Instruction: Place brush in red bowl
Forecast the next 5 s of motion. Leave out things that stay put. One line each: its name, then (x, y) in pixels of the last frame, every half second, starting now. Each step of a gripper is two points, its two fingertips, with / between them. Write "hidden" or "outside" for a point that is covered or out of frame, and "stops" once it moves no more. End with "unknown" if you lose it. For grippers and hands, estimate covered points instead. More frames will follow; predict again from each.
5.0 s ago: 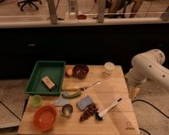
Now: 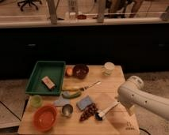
robot's right gripper: (132, 116)/(117, 100) (131, 116)/(116, 101) (131, 116)/(115, 101) (130, 116)/(114, 102) (129, 117)/(113, 103) (129, 117)/(113, 104) (129, 118)/(113, 104) stops

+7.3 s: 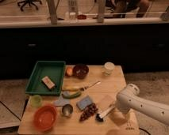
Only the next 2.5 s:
white dish brush with black bristles: (109, 111) (109, 111) (110, 112) (111, 113) (112, 113) (112, 114)
robot's right gripper: (128, 121)/(112, 107) (125, 121)/(111, 108) (119, 116)/(114, 111) (118, 114)/(117, 113) (119, 112)/(118, 112) (119, 111)/(118, 110)

